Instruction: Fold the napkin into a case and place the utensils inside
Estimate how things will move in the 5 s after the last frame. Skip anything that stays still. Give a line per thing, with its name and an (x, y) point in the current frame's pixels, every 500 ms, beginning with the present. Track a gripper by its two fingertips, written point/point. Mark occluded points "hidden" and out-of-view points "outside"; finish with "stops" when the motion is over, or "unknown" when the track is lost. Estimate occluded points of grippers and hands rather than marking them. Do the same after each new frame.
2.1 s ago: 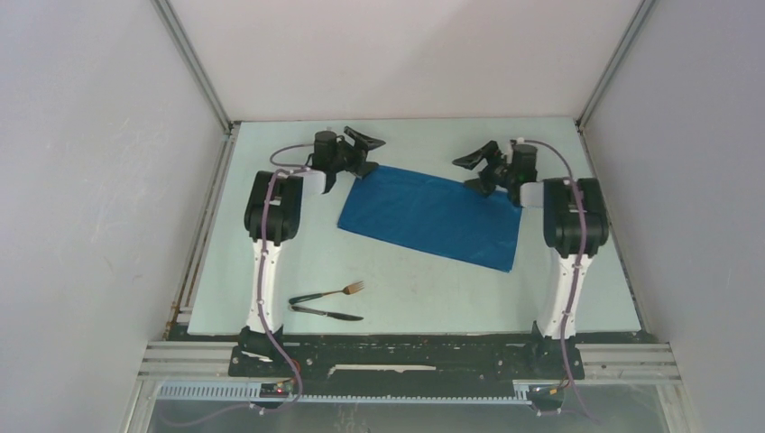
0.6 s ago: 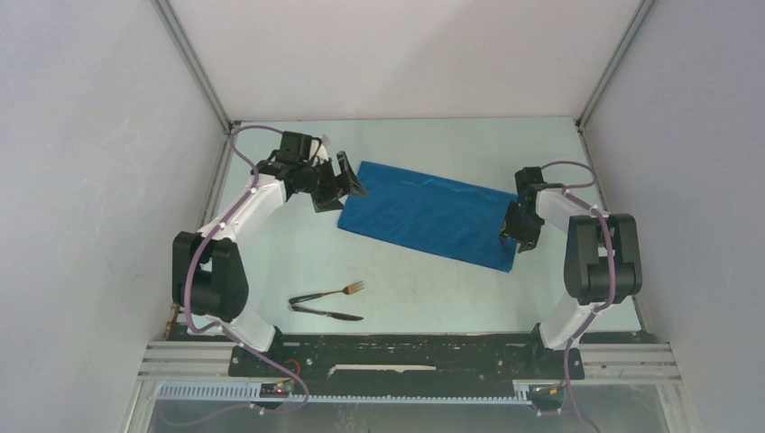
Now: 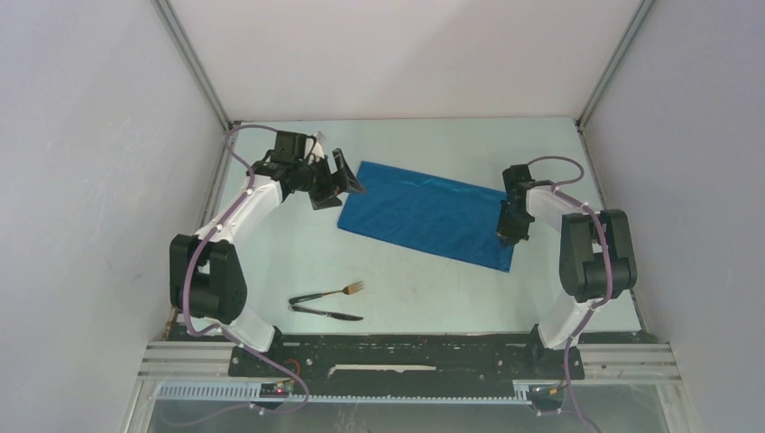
blue cloth napkin: (433, 214) (433, 214) (433, 214) (432, 214) (440, 216) (455, 219) (462, 220) (437, 218) (426, 218) stops
robot's left gripper: (341, 203)/(363, 191) (341, 204)/(362, 191) (342, 203)/(363, 190) (341, 201)/(362, 188) (340, 207)/(361, 194) (340, 208)/(361, 195) (340, 209)/(360, 194) (334, 200)/(354, 186) stops
robot's right gripper: (505, 245)/(505, 245) (500, 243)/(517, 247) (504, 244)/(516, 248) (506, 244)/(506, 244) (515, 240)/(515, 240) (536, 241)/(536, 241) (547, 236)/(547, 236) (461, 211)/(461, 211) (419, 210)/(419, 210) (402, 212)/(402, 212) (395, 211)/(395, 211)

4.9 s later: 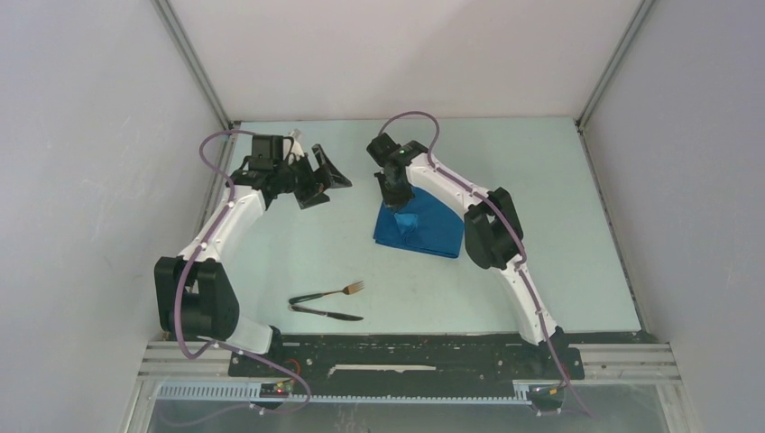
blue cloth napkin: (422, 215) (422, 215) (422, 215) (421, 215) (422, 214) (421, 213) (421, 213) (422, 213) (440, 210) (441, 201) (441, 201)
robot's left gripper: (329, 198)/(349, 184) (329, 197)/(348, 183) (329, 197)/(348, 182) (329, 196)/(348, 181) (329, 195)/(348, 180) (345, 211)/(363, 197) (354, 226)/(374, 216) (358, 213)/(378, 203) (362, 192)/(384, 179) (380, 171)/(403, 164) (385, 185)/(400, 181)
robot's right gripper: (395, 211)/(395, 211) (394, 211)/(394, 211) (393, 211)/(393, 211) (391, 212)/(391, 212) (380, 217)/(407, 216) (406, 226)/(429, 231) (449, 248)/(469, 259) (457, 249)/(458, 250) (489, 227)/(489, 227) (493, 196)/(514, 204) (464, 224)/(484, 231)

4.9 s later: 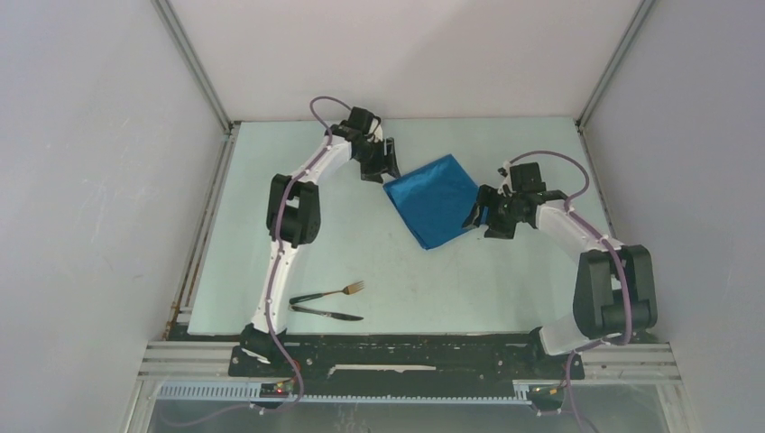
blue cloth napkin: (441, 201) (438, 205) (454, 229) stops
robot's left gripper: (383, 182)/(400, 178) (388, 199)/(392, 197) (412, 261)/(420, 254) (390, 260)/(408, 251) (407, 267)/(420, 262) (406, 269)/(414, 266) (402, 267)/(416, 263) (402, 268)/(416, 263) (405, 265)/(412, 263) (403, 266)/(409, 264) (416, 252)/(416, 252)
robot's right gripper: (464, 226)/(483, 234) (460, 226)/(479, 233) (470, 243)/(489, 253) (494, 246)/(511, 257) (497, 257)/(507, 263) (496, 255)/(505, 261) (496, 259)/(500, 261) (499, 259)/(499, 259) (498, 261)/(498, 261) (499, 263)/(499, 264) (453, 218)/(473, 227)

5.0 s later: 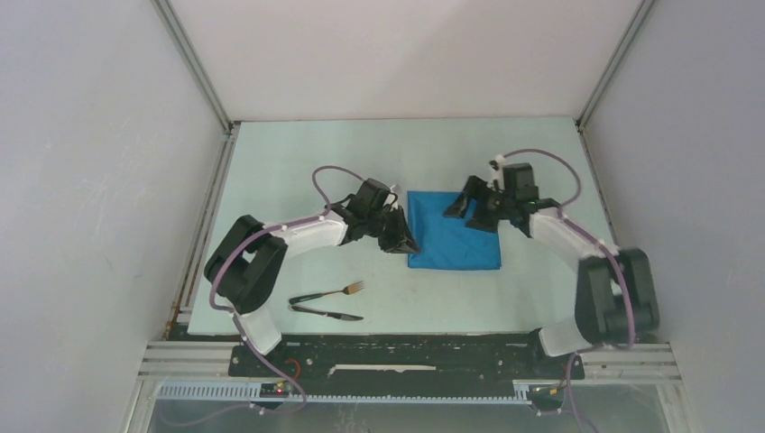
robot's left gripper: (419, 251)/(419, 251) (416, 261)/(416, 261) (415, 262)/(415, 262) (414, 255)/(414, 255) (415, 259)/(415, 259) (432, 211)/(435, 208) (416, 206)/(417, 204) (407, 207)/(418, 198) (397, 240)/(412, 234) (391, 266)/(408, 260) (392, 262)/(409, 256)
robot's right gripper: (444, 214)/(463, 224) (401, 212)/(412, 225) (395, 216)/(405, 229) (391, 195)/(402, 208) (396, 163)/(408, 177) (439, 176)/(450, 192) (455, 181)/(463, 198) (476, 179)/(487, 199) (496, 245)/(509, 255) (496, 265)/(502, 270) (499, 262)/(502, 265)

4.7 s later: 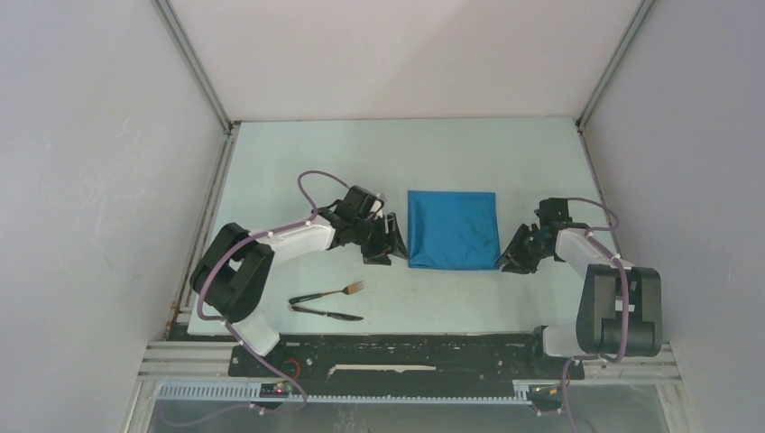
robot's right gripper: (497, 264)/(503, 268) (499, 262)/(501, 263) (499, 261)/(500, 262) (488, 254)/(488, 254) (439, 220)/(439, 220) (423, 203)/(423, 203) (419, 200)/(419, 200) (417, 198)/(417, 198) stops

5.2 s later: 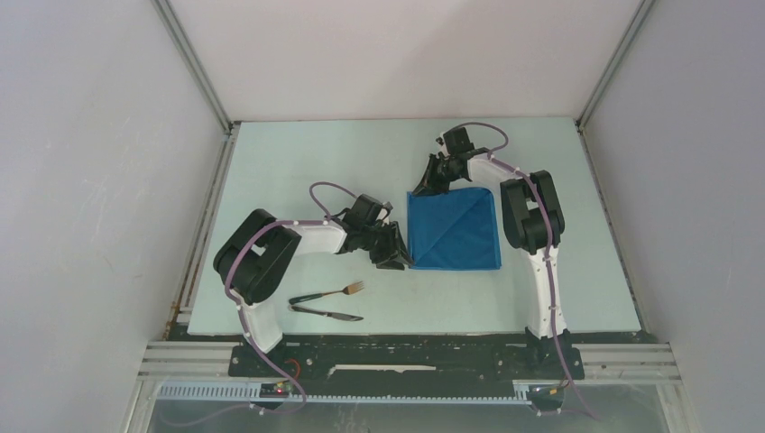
robot's left gripper: (404, 268)/(413, 264) (404, 268)/(413, 265) (398, 269)/(409, 265) (426, 240)/(431, 238) (418, 256)/(420, 255) (419, 256)/(421, 255) (417, 255)/(423, 252) (408, 193)/(422, 190) (406, 195)/(410, 195) (414, 185)/(420, 184) (416, 192)/(418, 191)
robot's right gripper: (415, 194)/(415, 194) (414, 190)/(414, 190) (410, 186)/(423, 192) (457, 174)/(473, 187) (457, 176)/(469, 191) (453, 172)/(465, 188) (458, 173)/(470, 190) (466, 177)/(482, 190) (469, 182)/(482, 192) stops

